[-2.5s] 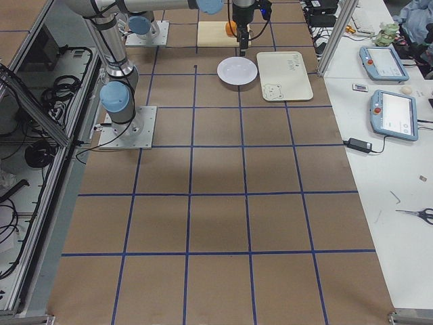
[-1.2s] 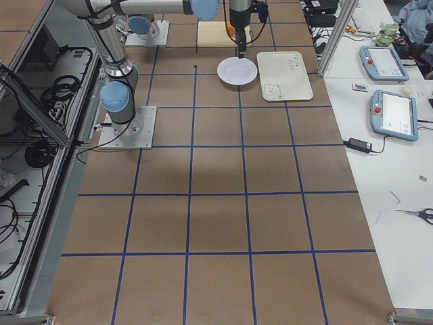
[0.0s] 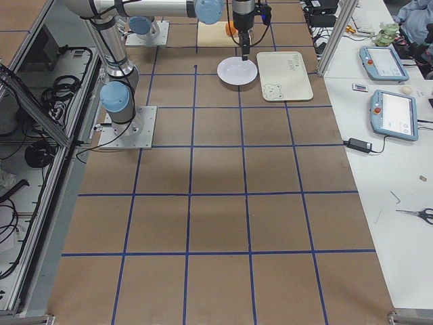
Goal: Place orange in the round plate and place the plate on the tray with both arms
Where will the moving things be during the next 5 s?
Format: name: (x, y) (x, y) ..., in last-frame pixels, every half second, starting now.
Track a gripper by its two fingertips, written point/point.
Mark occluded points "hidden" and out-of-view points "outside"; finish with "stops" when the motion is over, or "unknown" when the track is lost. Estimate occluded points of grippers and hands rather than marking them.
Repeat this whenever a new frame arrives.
robot's left gripper: outside outside outside/(229, 6) (228, 7)/(231, 15) (232, 16)/(235, 24) (230, 22)/(234, 30) (230, 24)/(234, 31) (232, 22)/(235, 29) (238, 13)/(242, 20) (243, 27)/(249, 33) (236, 48)/(243, 54)

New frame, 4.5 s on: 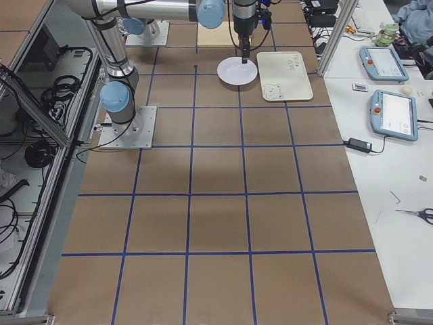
robot's left gripper: (243, 28)/(249, 34) (236, 49)/(242, 55) (234, 59)/(240, 65) (241, 47)/(248, 56) (248, 19)/(253, 28) outside/(249, 3) outside outside stops
robot's right gripper: (242, 49)/(245, 63) (242, 50)/(244, 64) (241, 50)/(244, 64) (242, 55)/(244, 68) (249, 63)/(249, 78) (246, 72)/(245, 86) (242, 73)/(239, 87) (236, 77)/(234, 91) (234, 80)/(232, 90) (235, 80)/(234, 84) (240, 77)/(240, 78)

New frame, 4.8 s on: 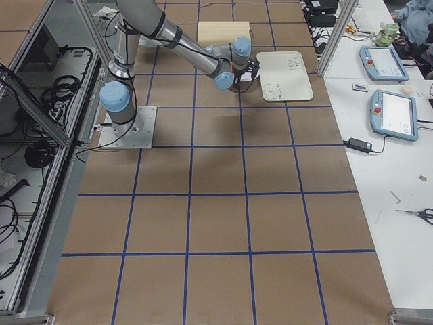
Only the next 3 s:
white round plate: (239, 68) (255, 67) (270, 67) (281, 67) stops
robot's right gripper: (238, 79)/(237, 81) (248, 71)/(247, 72) (267, 67)/(267, 68) (281, 75)/(281, 76) (282, 73)/(280, 81) (280, 68)/(279, 81) (259, 47)/(260, 60)

